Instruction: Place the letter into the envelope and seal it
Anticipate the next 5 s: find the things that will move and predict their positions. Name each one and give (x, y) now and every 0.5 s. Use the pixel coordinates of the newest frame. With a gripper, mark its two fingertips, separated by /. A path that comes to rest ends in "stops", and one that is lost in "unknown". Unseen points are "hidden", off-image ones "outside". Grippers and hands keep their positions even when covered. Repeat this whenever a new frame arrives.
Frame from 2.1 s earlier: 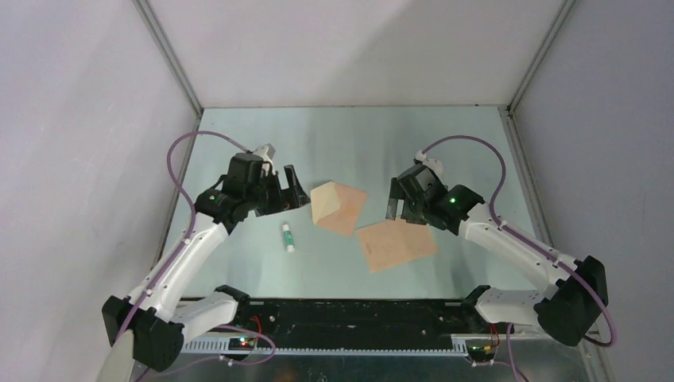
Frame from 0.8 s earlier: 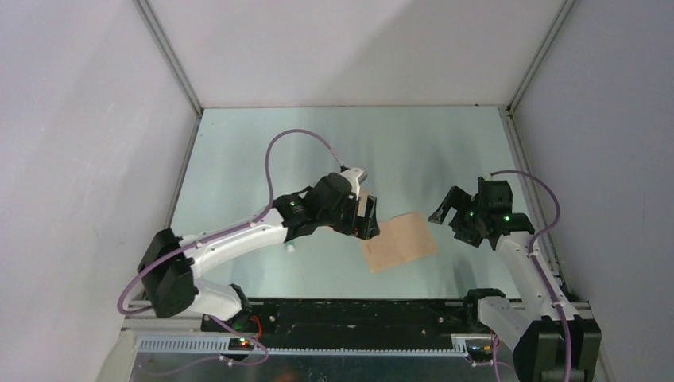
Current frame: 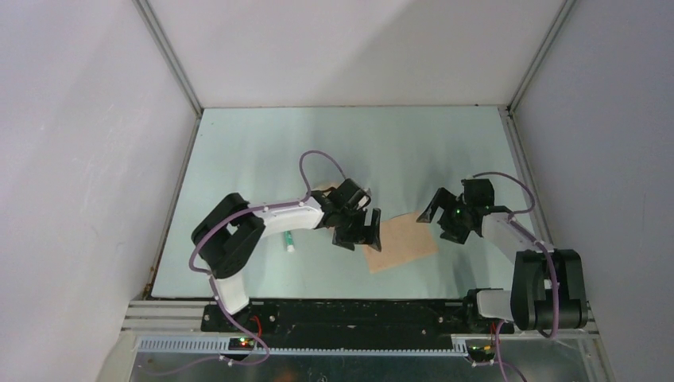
tan letter sheet: (396, 242) (401, 242) (402, 242) (402, 242) (403, 242) (401, 244) (395, 247) (403, 247) (412, 248) (410, 248) (403, 248)
robot's left gripper: (354, 247)/(379, 248) (367, 239)/(391, 237) (357, 231)/(381, 231) (366, 216)/(390, 215) (362, 229)/(385, 229) (351, 233)/(375, 231) (360, 243)/(382, 237) (367, 239)/(386, 233) (369, 236)/(384, 232) (372, 239)/(388, 235) (373, 238)/(390, 234)
robot's right gripper: (419, 220)/(441, 235) (412, 217)/(434, 231) (426, 226)/(449, 242) (419, 240)/(437, 260) (427, 227)/(444, 248) (426, 219)/(448, 235) (403, 219)/(423, 231) (399, 227)/(420, 238) (417, 222)/(440, 235) (423, 223)/(445, 238) (405, 232)/(426, 244)

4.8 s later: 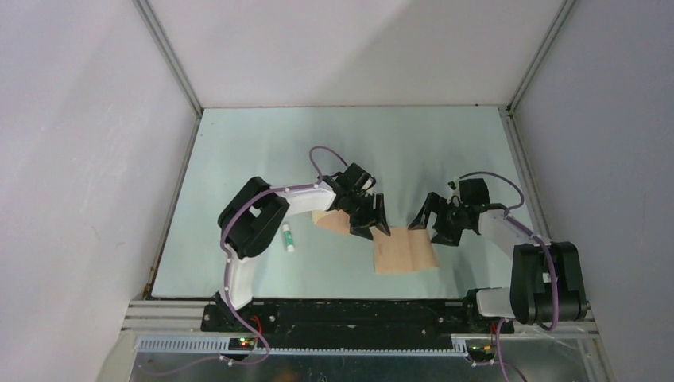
robot's right gripper: (409, 228)/(431, 240) (401, 236)/(422, 248) (404, 230)/(425, 244) (410, 232)/(433, 247) (427, 236)/(449, 254) (416, 233)/(435, 250) (405, 238)/(423, 254) (404, 232)/(422, 248) (399, 229)/(417, 245) (394, 230)/(412, 245) (398, 223)/(416, 238)

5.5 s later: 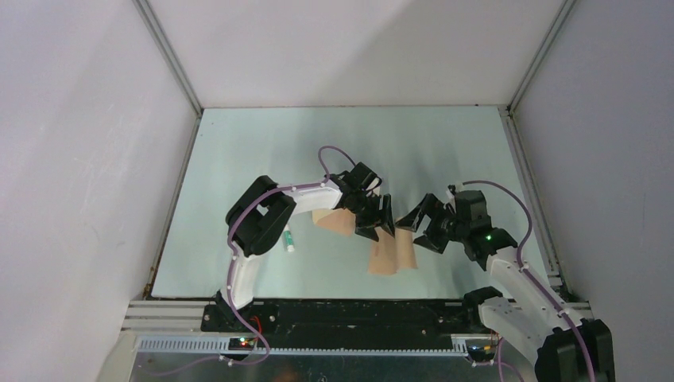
tan letter sheet: (393, 248) (389, 249) (385, 250) (384, 251) (384, 251) (387, 252) (385, 252) (379, 252) stops
robot's left gripper: (378, 240)/(395, 236) (378, 240)/(395, 236) (378, 240)/(395, 236) (378, 240)/(395, 236) (378, 240)/(395, 236) (377, 239)/(395, 236) (375, 239)/(393, 236) (366, 238)/(384, 235) (361, 230)/(379, 226) (349, 216)/(367, 210) (344, 220)/(362, 215)
robot's right gripper: (396, 224)/(413, 240) (390, 225)/(407, 239) (383, 222)/(399, 235) (379, 223)/(395, 236) (380, 226)/(398, 239) (384, 226)/(402, 238) (383, 229)/(402, 241) (379, 230)/(398, 242) (371, 229)/(389, 239) (365, 230)/(384, 241) (357, 217)/(375, 228)

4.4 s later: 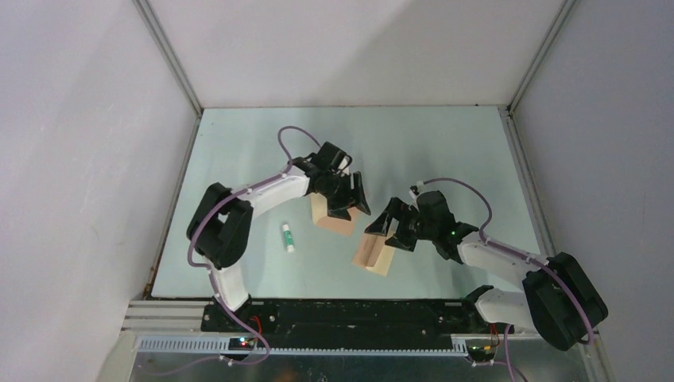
tan letter sheet: (376, 249) (377, 249) (377, 248) (377, 247) (378, 247) (377, 249) (379, 248) (381, 237) (383, 226) (385, 215) (385, 209)
robot's left gripper: (351, 218)/(369, 212) (344, 220)/(362, 214) (344, 216)/(362, 210) (353, 228)/(368, 224) (351, 232)/(368, 228) (349, 234)/(367, 231) (356, 240)/(370, 238) (360, 243)/(373, 241) (361, 242)/(375, 241) (357, 212)/(375, 210) (367, 210)/(379, 209)
robot's right gripper: (366, 230)/(384, 241) (359, 219)/(376, 231) (361, 217)/(380, 227) (382, 239)/(382, 239) (388, 237)/(388, 237) (389, 239)/(396, 241) (393, 252)/(404, 262) (383, 244)/(390, 254) (384, 247)/(384, 247) (397, 209)/(397, 209) (390, 212)/(390, 212)

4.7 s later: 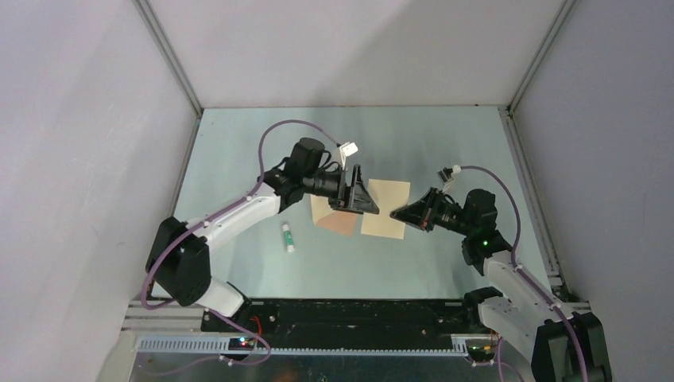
tan letter sheet: (385, 209) (384, 209) (383, 210) (379, 212) (373, 211) (364, 205) (341, 199) (289, 196) (256, 193) stops
robot's left gripper: (365, 211)/(378, 210) (370, 209)/(377, 206) (378, 193)/(378, 193) (371, 203)/(371, 203) (371, 199)/(376, 195) (371, 201)/(371, 201) (317, 178)/(317, 178) (260, 189)/(260, 189) stops
robot's right gripper: (391, 213)/(391, 213) (388, 213)/(388, 213) (385, 215)/(388, 218) (388, 209)/(391, 210) (388, 207)/(388, 207) (385, 201)/(385, 201) (380, 201)/(389, 204) (327, 190)/(343, 185) (344, 191)/(361, 188) (349, 229)/(366, 228) (329, 198)/(351, 193)

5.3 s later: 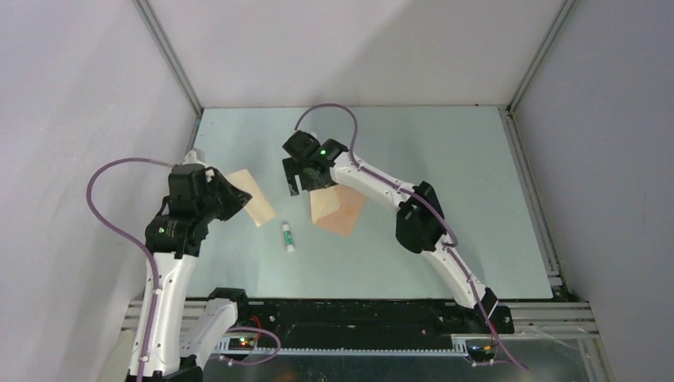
tan letter sheet: (251, 197) (249, 198) (250, 197) (253, 194) (255, 193) (256, 195) (258, 196) (260, 196) (263, 194) stops
peach envelope: (338, 208) (343, 206) (364, 218) (382, 229) (381, 229) (378, 227) (377, 227) (373, 215) (353, 221) (346, 235) (349, 245)
robot's left gripper: (248, 195)/(248, 195) (245, 196)/(245, 196) (246, 196)/(246, 196) (252, 191)/(252, 191) (254, 190)/(254, 190) (256, 192)/(256, 192) (257, 194)/(257, 194) (258, 194)/(258, 194) (261, 191)/(261, 191) (264, 190)/(264, 190) (268, 193)/(268, 193)
robot's right gripper: (299, 191)/(326, 185) (313, 200)/(330, 197) (341, 213)/(341, 213) (367, 239)/(392, 221) (359, 233)/(381, 251) (356, 240)/(365, 265) (359, 229)/(364, 253) (368, 238)/(368, 238) (352, 223)/(352, 223) (376, 237)/(393, 238) (369, 234)/(390, 242)

